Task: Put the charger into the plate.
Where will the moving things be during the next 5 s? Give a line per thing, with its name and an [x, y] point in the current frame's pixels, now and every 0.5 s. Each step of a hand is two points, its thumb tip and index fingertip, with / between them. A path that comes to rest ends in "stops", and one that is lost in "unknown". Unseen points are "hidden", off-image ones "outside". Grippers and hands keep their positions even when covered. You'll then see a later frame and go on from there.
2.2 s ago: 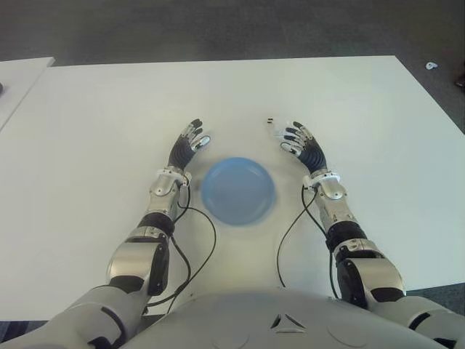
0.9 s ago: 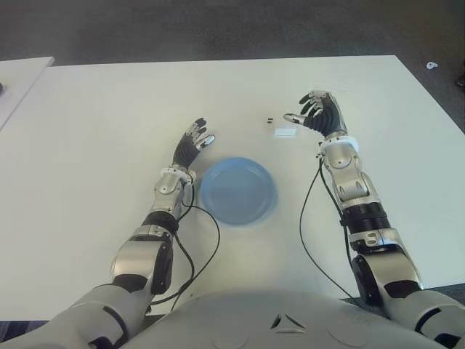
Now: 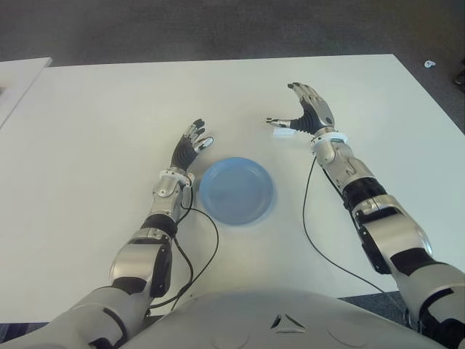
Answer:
white charger: [284, 127] [284, 127] [285, 125] [286, 125] [286, 126] [291, 140] [296, 151] [300, 157] [303, 160] [307, 162] [310, 164]
right robot hand: [269, 121]/[288, 86] [269, 146]/[277, 119] [270, 142]/[279, 117] [270, 138]/[280, 115] [279, 141]/[284, 116] [292, 172]/[291, 137] [301, 191]/[298, 151] [304, 200]/[302, 158] [302, 190]/[311, 148] [299, 170]/[324, 128] [295, 151]/[336, 108]

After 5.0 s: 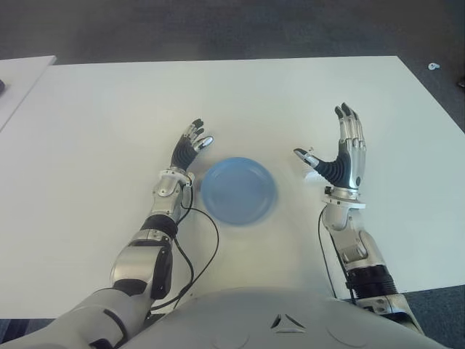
right robot hand: [295, 151]/[336, 108] [290, 149]/[336, 107] [285, 145]/[332, 111] [281, 145]/[324, 122] [278, 149]/[315, 133] [277, 151]/[311, 137] [283, 150]/[319, 137] [290, 149]/[328, 137] [296, 148]/[336, 137] [303, 148]/[343, 139] [304, 149]/[343, 142]

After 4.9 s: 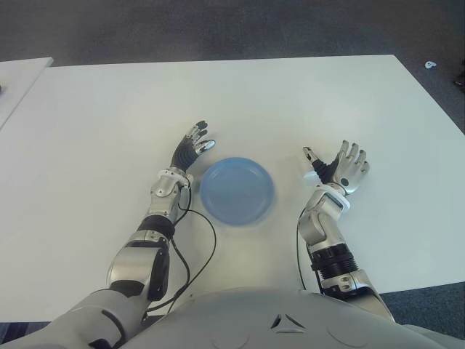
right robot hand: [304, 148]/[344, 141] [302, 149]/[340, 143] [295, 149]/[332, 142] [286, 150]/[323, 141] [278, 151]/[314, 140] [275, 154]/[310, 142] [275, 159]/[310, 147] [276, 159]/[310, 147] [276, 159]/[310, 147] [276, 159]/[311, 146] [275, 157]/[311, 143]

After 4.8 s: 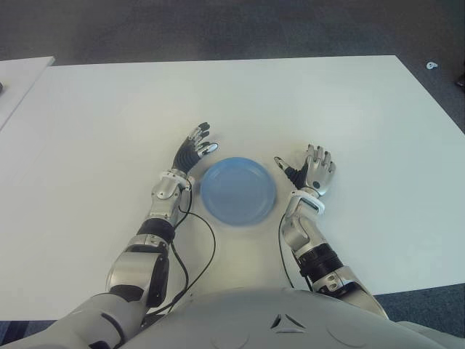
right robot hand: [275, 158]/[310, 145] [275, 155]/[312, 140] [278, 154]/[315, 138] [281, 156]/[318, 142] [284, 157]/[320, 145] [285, 157]/[322, 147] [286, 156]/[322, 146] [286, 154]/[322, 145] stops

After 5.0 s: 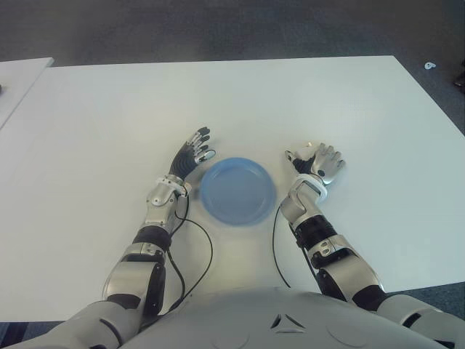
white charger: [310, 159] [310, 159] [311, 158] [311, 157] [309, 156] [307, 155] [304, 154] [291, 153] [261, 153] [246, 158] [241, 165]
right robot hand: [286, 152]/[322, 144] [286, 153]/[322, 144] [289, 155]/[323, 147] [291, 156]/[324, 148] [289, 156]/[323, 147] [286, 156]/[319, 147] [282, 155]/[316, 146] [269, 158]/[301, 144] [241, 164]/[268, 140] [228, 172]/[251, 143] [224, 180]/[245, 150]

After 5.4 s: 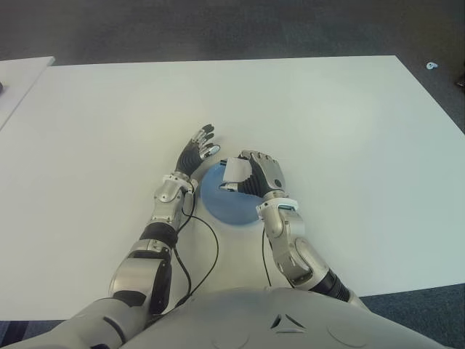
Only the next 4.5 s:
white charger: [237, 171] [233, 182] stops
left robot hand: [219, 147]/[211, 125] [216, 145]/[211, 124] [213, 143]/[203, 123] [211, 141]/[198, 122] [211, 140]/[197, 122] [208, 137]/[192, 120] [208, 140]/[193, 121] [207, 142]/[193, 122] [206, 144]/[193, 123] [206, 146]/[193, 125]
right robot hand: [220, 187]/[240, 156] [214, 178]/[235, 148] [209, 180]/[230, 142] [211, 178]/[231, 137] [226, 169]/[246, 130] [268, 140]/[286, 115] [267, 152]/[282, 125] [265, 159]/[279, 130] [263, 160]/[277, 129] [265, 155]/[279, 127]

